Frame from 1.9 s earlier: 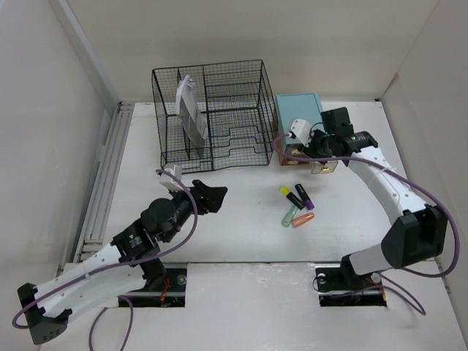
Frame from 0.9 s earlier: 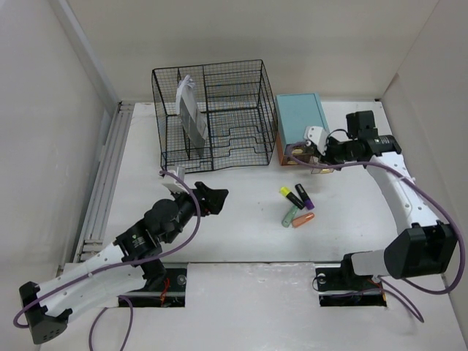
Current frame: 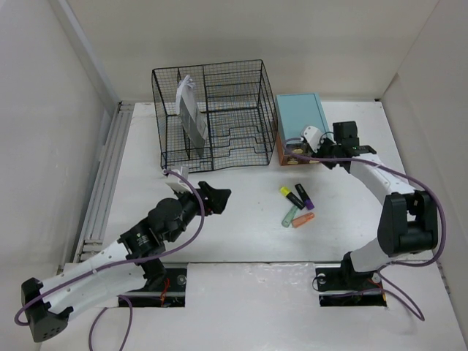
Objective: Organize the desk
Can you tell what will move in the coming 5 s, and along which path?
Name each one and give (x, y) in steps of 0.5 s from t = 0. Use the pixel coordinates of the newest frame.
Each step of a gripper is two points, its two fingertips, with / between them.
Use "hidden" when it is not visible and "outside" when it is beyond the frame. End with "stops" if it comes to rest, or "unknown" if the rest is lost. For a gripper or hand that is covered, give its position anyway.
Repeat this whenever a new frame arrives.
robot's left gripper: (209, 188)/(229, 189) (221, 189)/(240, 192) (280, 186)/(282, 186) (284, 184)/(293, 181) (288, 171)/(297, 164) (286, 170)/(295, 162) (289, 170)/(298, 162) (290, 165)/(296, 160) (291, 163)/(295, 160) (294, 166)/(297, 163) (296, 172)/(299, 169)
robot's right gripper: (321, 158)/(321, 158) (316, 157)/(317, 156) (334, 129)/(334, 129) (328, 133)/(329, 133) (328, 132)/(328, 132) (330, 133)/(330, 133) (329, 134)/(330, 133) (328, 135)/(328, 135) stops

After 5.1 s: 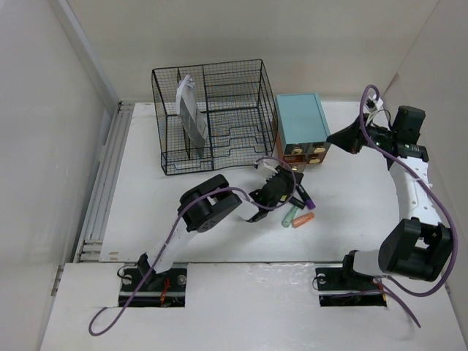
robot's left gripper: (299, 176)/(302, 174) (298, 183)/(303, 180) (281, 160)/(298, 158) (265, 172)/(282, 177) (269, 165)/(280, 175) (282, 164)/(285, 170) (280, 170)/(284, 176) (288, 181)/(293, 189) (218, 163)/(238, 175) (196, 170)/(214, 175) (196, 170)/(215, 176)
robot's right gripper: (327, 138)/(328, 137) (329, 137)/(329, 137) (329, 150)/(335, 140) (317, 166)/(322, 153) (318, 167)/(322, 153) (319, 167)/(323, 154) (321, 166)/(325, 153) (320, 169)/(323, 156) (302, 181)/(301, 170) (297, 168)/(297, 159) (298, 171)/(299, 162)

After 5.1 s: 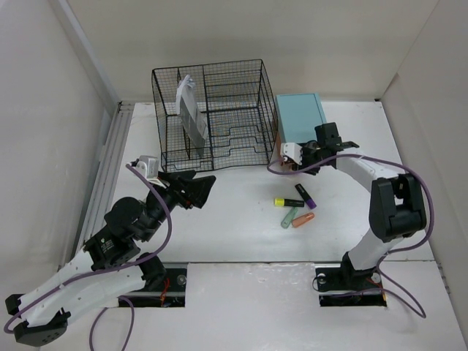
clear drawer with gold knob: (292, 162) (294, 166) (295, 172) stops
robot's right gripper: (299, 171)/(299, 162) (299, 166)/(299, 165) (304, 180)/(304, 179) (305, 176)/(306, 168) (305, 181)/(316, 161) (320, 202)/(321, 198) (310, 209)/(314, 200) (304, 206)/(309, 196) (305, 206)/(311, 197) (309, 205)/(312, 200) (303, 192)/(306, 186)

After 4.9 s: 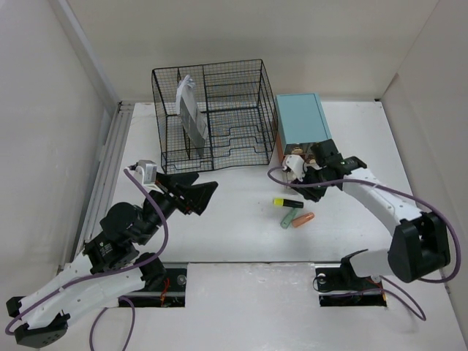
yellow-capped black highlighter: (289, 203) (289, 203) (289, 203) (289, 203) (289, 203) (290, 203) (287, 200) (297, 168) (297, 168) (296, 169) hidden
robot's left gripper: (198, 173)/(217, 181) (206, 174)/(226, 183) (207, 175)/(227, 183) (207, 175)/(227, 183) (206, 175)/(225, 183) (205, 175)/(224, 183) (205, 175)/(224, 183) (209, 175)/(229, 184) stops
robot's right gripper: (305, 198)/(308, 191) (297, 175)/(301, 169) (296, 169)/(301, 162) (294, 169)/(299, 159) (284, 210)/(285, 201) (283, 209)/(286, 199) (281, 201)/(282, 195) (292, 168)/(296, 162) (294, 170)/(298, 165) (292, 169)/(298, 160) (298, 187)/(298, 187)

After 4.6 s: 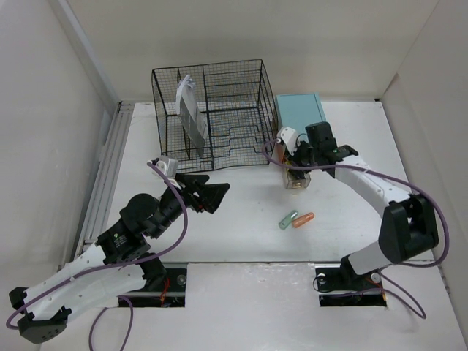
clear drawer with gold knob: (295, 173) hidden hidden hidden (292, 157) stops
robot's left gripper: (209, 175)/(229, 184) (209, 176)/(228, 184) (208, 176)/(228, 184) (207, 176)/(226, 184) (219, 183)/(231, 189) (255, 210)/(256, 211) (261, 212)/(275, 222) (271, 212)/(283, 221) stops
robot's right gripper: (294, 165)/(295, 163) (298, 190)/(298, 190) (296, 177)/(296, 177) (295, 162)/(295, 162) (300, 164)/(303, 159) (320, 167)/(321, 167) (317, 171)/(321, 175) (318, 157)/(323, 164) (312, 156)/(317, 164) (310, 159)/(315, 168) (306, 159)/(308, 164)

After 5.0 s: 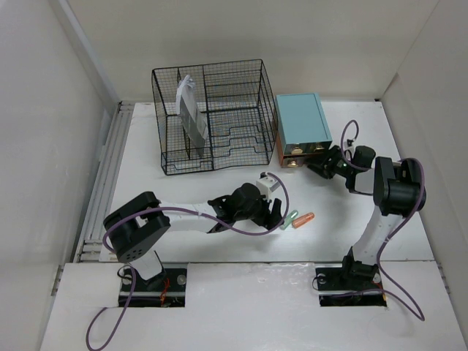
clear drawer with gold knob: (314, 155) (314, 155) (314, 155) (314, 155) (314, 155) (314, 157) (315, 163) (316, 167) stops
robot's left gripper: (271, 212)/(283, 221) (271, 212)/(283, 220) (271, 212)/(283, 220) (271, 212)/(283, 220) (271, 212)/(283, 221) (271, 212)/(283, 221) (272, 210)/(284, 219) (273, 212)/(285, 221) (277, 212)/(289, 222) (278, 216)/(288, 225) (286, 215)/(291, 219)
robot's right gripper: (306, 159)/(308, 164) (312, 155)/(315, 162) (313, 158)/(317, 166) (313, 157)/(316, 165) (311, 156)/(314, 163) (312, 159)/(314, 163) (316, 173)/(318, 177) (316, 179)/(321, 186) (316, 182)/(321, 188) (325, 172)/(326, 172) (339, 139)/(346, 125)

